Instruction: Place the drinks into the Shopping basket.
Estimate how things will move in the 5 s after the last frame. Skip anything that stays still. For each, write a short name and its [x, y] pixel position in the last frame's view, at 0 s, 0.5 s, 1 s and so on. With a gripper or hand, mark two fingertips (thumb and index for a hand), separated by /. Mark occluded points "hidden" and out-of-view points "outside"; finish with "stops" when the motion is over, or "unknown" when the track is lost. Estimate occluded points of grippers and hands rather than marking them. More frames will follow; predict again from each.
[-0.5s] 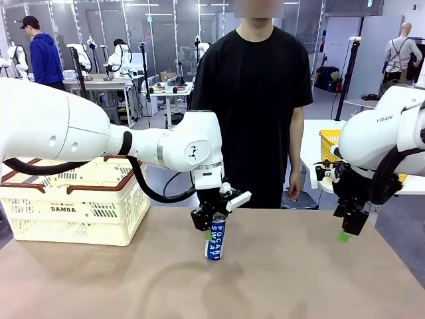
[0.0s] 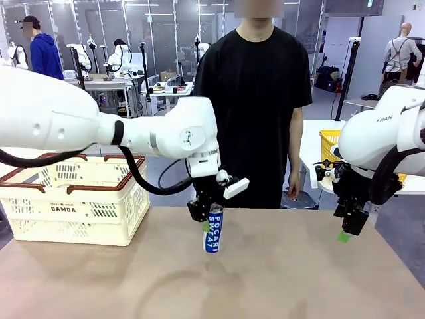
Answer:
blue Pocari Sweat can: [212, 229] [170, 196] [127, 163] [98, 145] [93, 149] [96, 154] [98, 156] [101, 162] [103, 174] [104, 186] [106, 195]
robot's left gripper: [208, 230]/[221, 221] [184, 186]/[197, 176] [124, 149]/[135, 138] [92, 148]/[98, 136] [90, 154]/[95, 142] [94, 157]/[98, 145] [94, 157]/[99, 146] [99, 165]/[105, 154] [97, 173]/[104, 164] [99, 187]/[106, 177] [104, 194]/[110, 185]

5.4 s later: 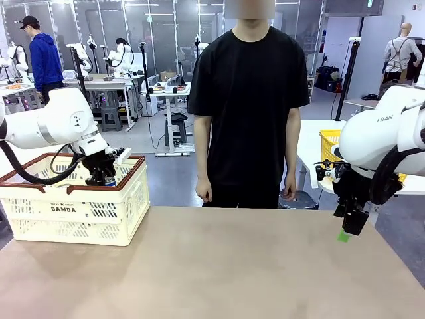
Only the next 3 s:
blue Pocari Sweat can: [110, 200] [110, 205] [109, 210] stops
hand on the left: [211, 201]/[206, 202] [211, 201]/[206, 202] [212, 201]/[207, 201] [209, 200]/[204, 200] [205, 199]/[200, 199] [195, 195]/[190, 196] [185, 195]/[181, 195]
hand on the right: [284, 196]/[287, 200] [284, 196]/[287, 200] [285, 196]/[287, 200] [283, 197]/[285, 201] [280, 198]/[283, 203] [269, 199]/[272, 205] [258, 197]/[260, 203]
robot's left gripper: [107, 199]/[114, 190] [107, 205]/[114, 196] [107, 207]/[114, 198] [103, 208]/[115, 195] [100, 203]/[112, 189] [94, 198]/[108, 185] [93, 196]/[107, 182]

